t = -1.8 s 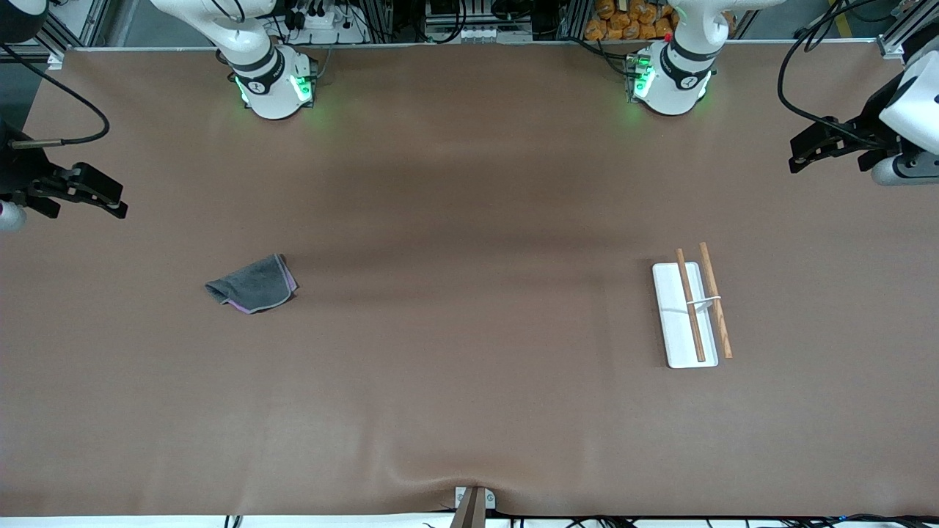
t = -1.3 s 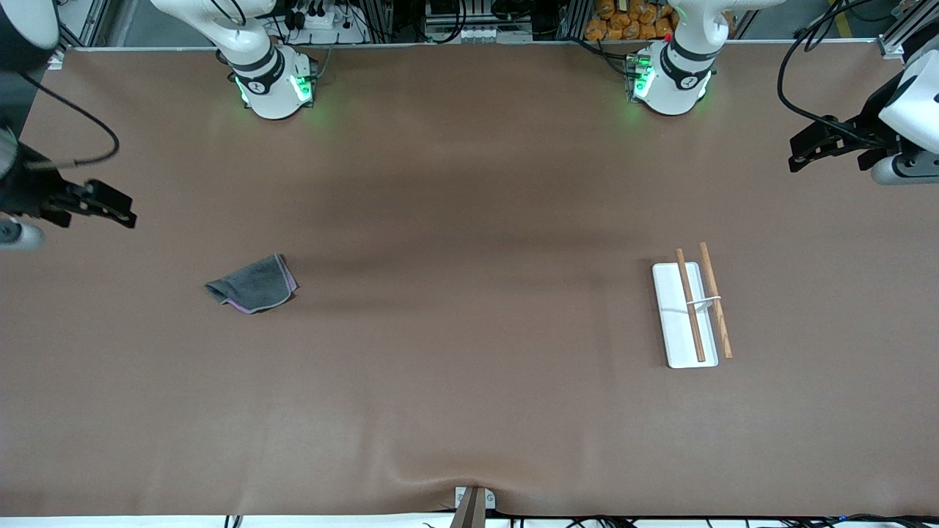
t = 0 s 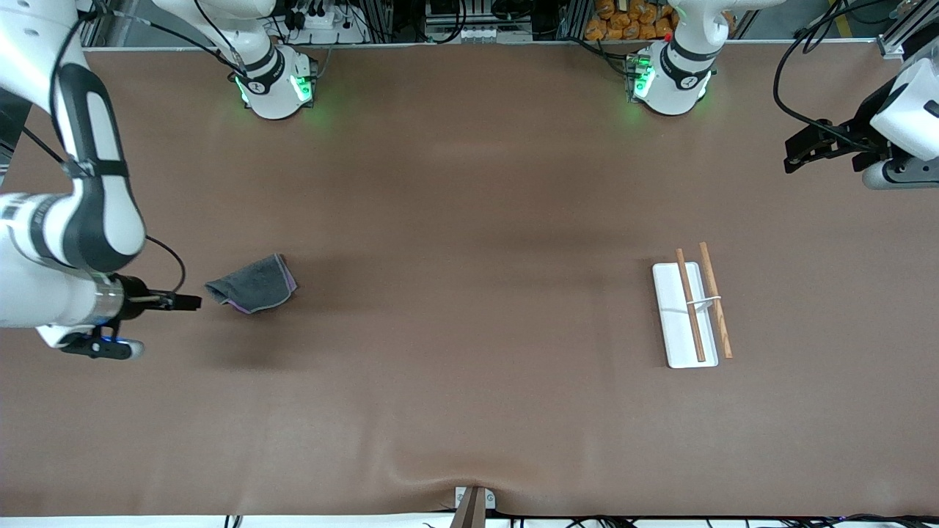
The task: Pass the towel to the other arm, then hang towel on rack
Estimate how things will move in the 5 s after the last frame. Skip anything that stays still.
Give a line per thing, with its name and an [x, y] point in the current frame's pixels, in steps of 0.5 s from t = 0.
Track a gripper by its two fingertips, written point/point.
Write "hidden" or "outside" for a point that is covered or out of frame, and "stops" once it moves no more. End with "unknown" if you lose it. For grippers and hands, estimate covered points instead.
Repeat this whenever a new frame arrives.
grey and purple towel: [255, 285] [255, 285] [255, 285] [255, 285] [255, 285] [258, 286] [267, 290] [281, 288] [307, 279] [353, 267] [407, 268]
robot's right gripper: [157, 298]/[198, 303] [209, 314]/[242, 316] [228, 307]/[253, 306] [237, 305]/[259, 303] [253, 303]/[253, 303] [253, 301]/[253, 301] [241, 295]/[241, 295] [242, 282]/[242, 282] [280, 261]/[280, 261] [326, 245]/[327, 246] [388, 244]/[388, 244]

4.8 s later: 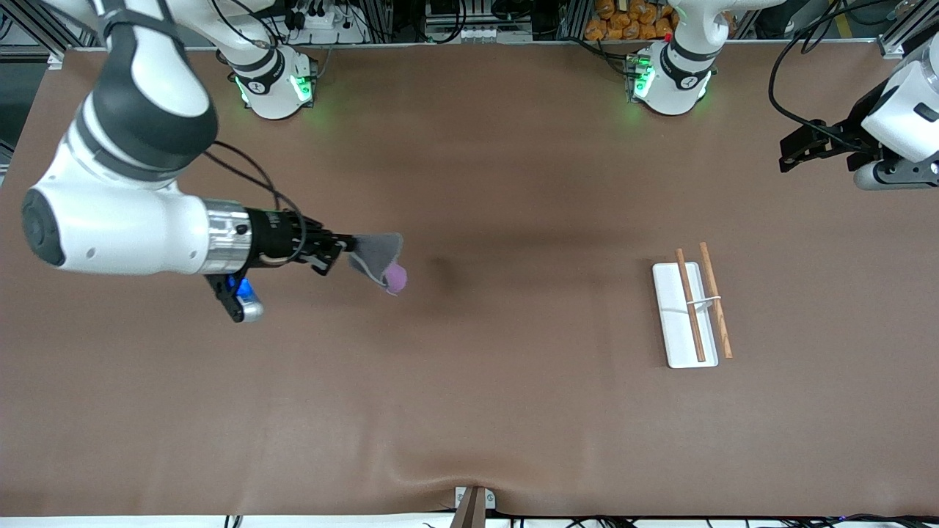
grey and purple towel: [380, 261] [436, 274] [518, 274] [562, 261] [573, 261] stops
robot's left gripper: [783, 167]/[845, 166] [779, 171]/[840, 170] [747, 194]/[802, 190] [712, 220]/[758, 209] [679, 257]/[715, 243] [644, 277]/[673, 255] [598, 295]/[625, 270] [581, 296]/[605, 267] [575, 295]/[595, 259] [571, 294]/[589, 256] [570, 294]/[587, 255]
robot's right gripper: [355, 242]/[355, 243] [415, 250]/[415, 251] [505, 249]/[505, 250] [562, 232]/[562, 233] [583, 233]/[582, 234] [581, 241]/[581, 242] stops

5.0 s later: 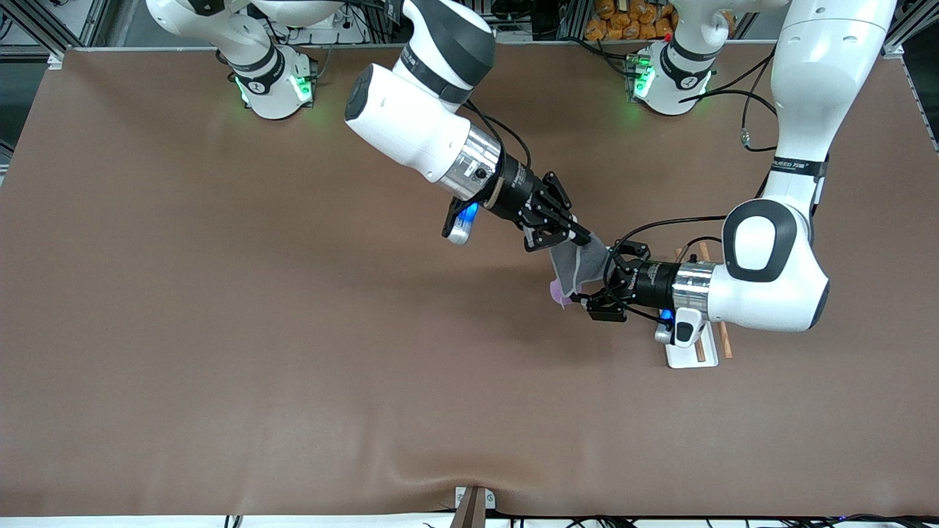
grey and purple towel: [578, 265] [579, 267] [579, 268] [583, 270] [592, 277] [607, 282] [626, 286] [647, 289] [668, 292] [691, 294] [702, 296]
robot's left gripper: [570, 294]/[587, 255] [573, 296]/[589, 258] [583, 292]/[592, 268] [588, 282]/[590, 277] [611, 282]/[612, 281] [634, 272]/[634, 271] [662, 264]/[662, 263] [684, 267]/[685, 267] [699, 272]/[700, 272] [733, 279]/[734, 279] [762, 283]/[763, 283]
robot's right gripper: [586, 240]/[586, 241] [586, 240]/[586, 241] [586, 240]/[586, 241] [586, 240]/[586, 241] [586, 240]/[586, 241] [582, 226]/[578, 260] [529, 243]/[526, 292] [469, 242]/[474, 291] [375, 229]/[399, 272] [319, 240]/[361, 267] [221, 265]/[273, 279]

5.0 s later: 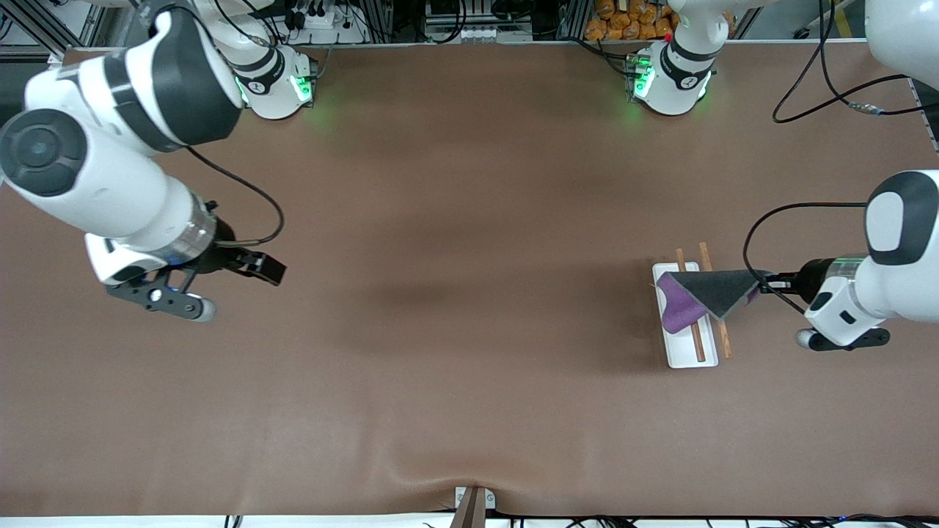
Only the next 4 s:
robot's left gripper: [760, 283]/[761, 282] [775, 286]/[775, 286] [781, 288]/[783, 288] [774, 293]/[800, 289] [802, 286]/[849, 282] [836, 240]/[893, 238] [807, 195]/[870, 200] [775, 180]/[837, 186] [778, 179]/[840, 184]
robot's right gripper: [224, 265]/[275, 279] [148, 261]/[203, 269] [122, 239]/[176, 247] [108, 232]/[161, 239] [79, 227]/[136, 235] [60, 212]/[116, 221] [68, 203]/[124, 211] [79, 195]/[136, 202] [85, 194]/[143, 200]

